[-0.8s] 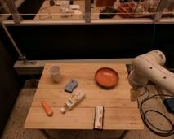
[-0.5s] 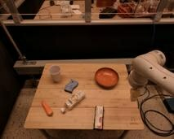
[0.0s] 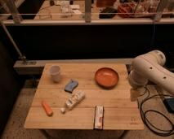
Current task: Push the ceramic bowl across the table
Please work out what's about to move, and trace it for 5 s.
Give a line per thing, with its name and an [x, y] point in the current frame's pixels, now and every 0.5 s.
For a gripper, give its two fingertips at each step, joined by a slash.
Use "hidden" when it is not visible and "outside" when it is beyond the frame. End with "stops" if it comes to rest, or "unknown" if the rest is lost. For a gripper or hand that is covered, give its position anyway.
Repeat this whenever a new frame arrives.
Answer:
robot's right gripper: [134, 100]/[129, 81] [134, 100]/[129, 81] [130, 98]/[125, 79] [127, 97]/[122, 78] [124, 95]/[119, 77] [122, 94]/[117, 76] [121, 93]/[117, 76] [120, 92]/[117, 77] [120, 87]/[118, 82] [119, 86]/[118, 81] [118, 83]/[117, 82]

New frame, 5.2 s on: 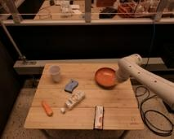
orange-brown ceramic bowl: [107, 78] [107, 78] [107, 78] [107, 78] [107, 78] [107, 79] [107, 80] [107, 82] [107, 84] [105, 87] [102, 89]
robot's right gripper: [118, 83]/[117, 82] [117, 83]/[116, 82] [114, 83]/[114, 82] [112, 84]/[112, 82] [110, 85]/[109, 84] [108, 87]/[107, 85] [106, 88]/[105, 86] [104, 89]/[103, 87] [101, 91]/[100, 89] [98, 92]/[97, 90] [93, 94]/[92, 92]

